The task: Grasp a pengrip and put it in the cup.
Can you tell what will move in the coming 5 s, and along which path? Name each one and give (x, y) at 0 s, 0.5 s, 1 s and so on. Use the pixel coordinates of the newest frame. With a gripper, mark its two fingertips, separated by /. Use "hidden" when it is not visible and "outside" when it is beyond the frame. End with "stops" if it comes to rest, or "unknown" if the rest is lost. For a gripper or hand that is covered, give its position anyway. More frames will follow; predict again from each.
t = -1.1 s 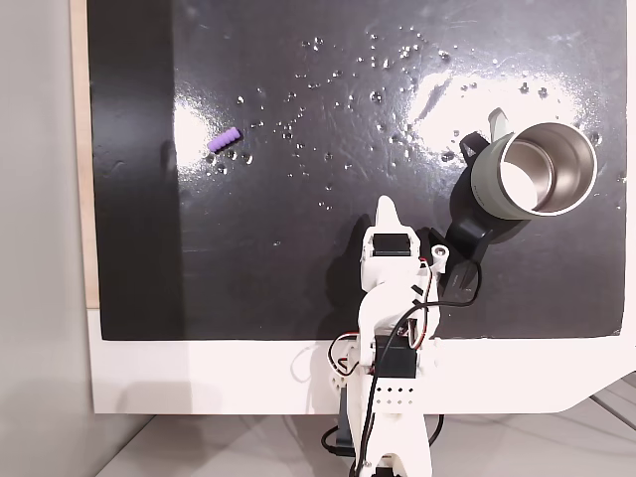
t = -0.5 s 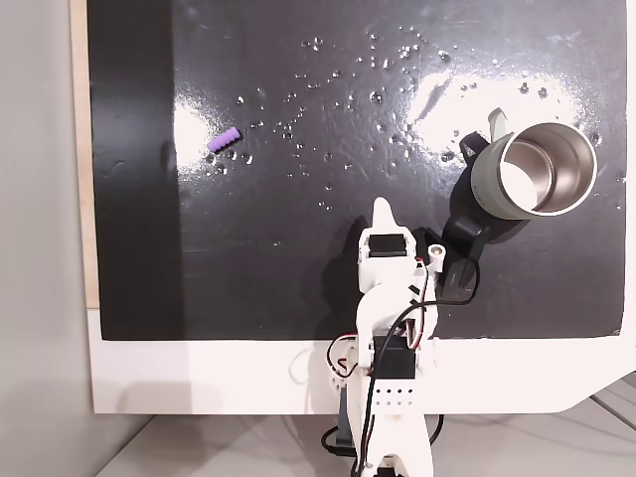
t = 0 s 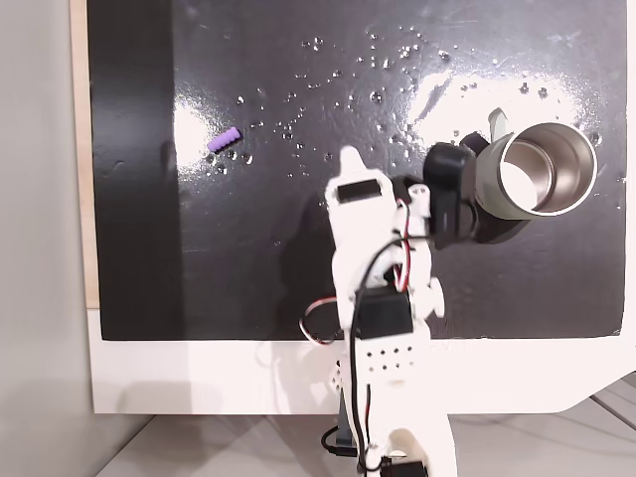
purple pen grip: (224, 139) (224, 139) hidden hidden hidden hidden hidden hidden (467, 140) (550, 178) (532, 172)
gripper: (348, 166)/(345, 151) (283, 144)/(272, 99) (240, 134)/(227, 92) (230, 147)/(215, 111) (234, 148)/(222, 120) (233, 146)/(233, 145) (244, 119)/(244, 119) (367, 105)/(367, 105) (509, 161)/(509, 161) (558, 186)/(558, 186) (575, 173)/(582, 158)

